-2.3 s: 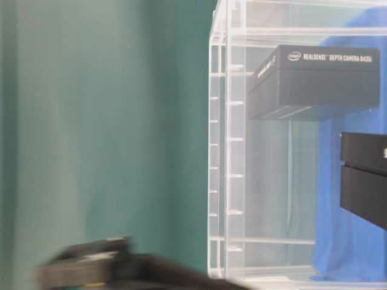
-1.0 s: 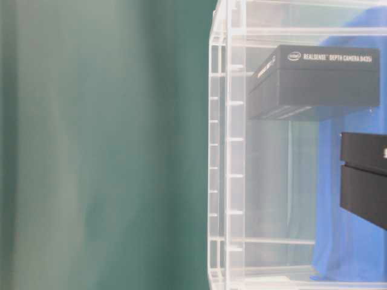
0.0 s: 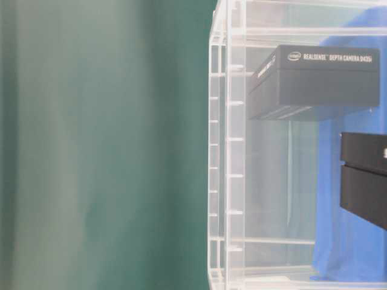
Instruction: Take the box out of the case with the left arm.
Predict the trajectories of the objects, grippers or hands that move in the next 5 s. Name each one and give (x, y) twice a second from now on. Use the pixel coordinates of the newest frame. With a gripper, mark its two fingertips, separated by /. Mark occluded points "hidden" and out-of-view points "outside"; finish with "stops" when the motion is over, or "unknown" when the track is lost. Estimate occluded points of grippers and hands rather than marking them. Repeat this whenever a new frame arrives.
robot's left gripper: outside outside (149, 289)/(136, 218) (157, 188)/(142, 115) (187, 143)/(174, 69) (219, 122)/(206, 49) (218, 123)/(205, 50) (218, 123)/(205, 50) (225, 128)/(214, 55) (253, 125)/(240, 54) (277, 120)/(265, 50)

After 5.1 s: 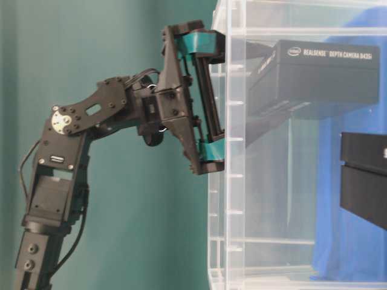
black RealSense camera box: (314, 79) (314, 81) (314, 83) (281, 84) (208, 81) (154, 83) (144, 86) stops
robot's left gripper: (285, 121)/(273, 51) (293, 113)/(286, 64) (294, 112)/(287, 65) (258, 122)/(250, 76) (188, 113)/(177, 68) (142, 117)/(130, 72) stops

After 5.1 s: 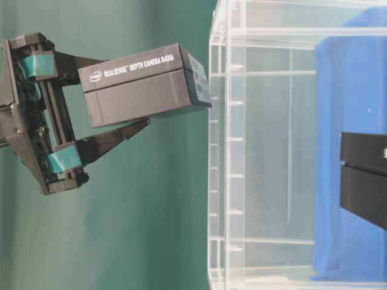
black RealSense camera box: (144, 86) (144, 85) (128, 62) (112, 38) (116, 35) (166, 31) (296, 17) (386, 13) (386, 20) (386, 15) (386, 15)
robot's left gripper: (142, 118)/(130, 73) (141, 117)/(130, 72) (133, 99)/(118, 41) (114, 94)/(90, 8) (114, 94)/(90, 9) (175, 109)/(158, 27) (292, 67)/outside (378, 75)/outside outside outside outside

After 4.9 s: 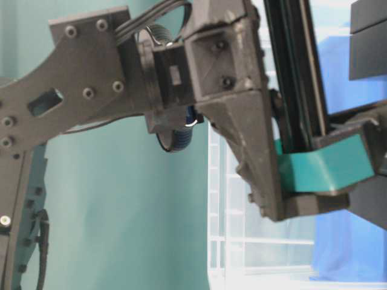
robot's left gripper: outside (352, 89)/outside (210, 63)/outside (218, 89)/outside outside/(107, 182) outside outside outside outside outside outside

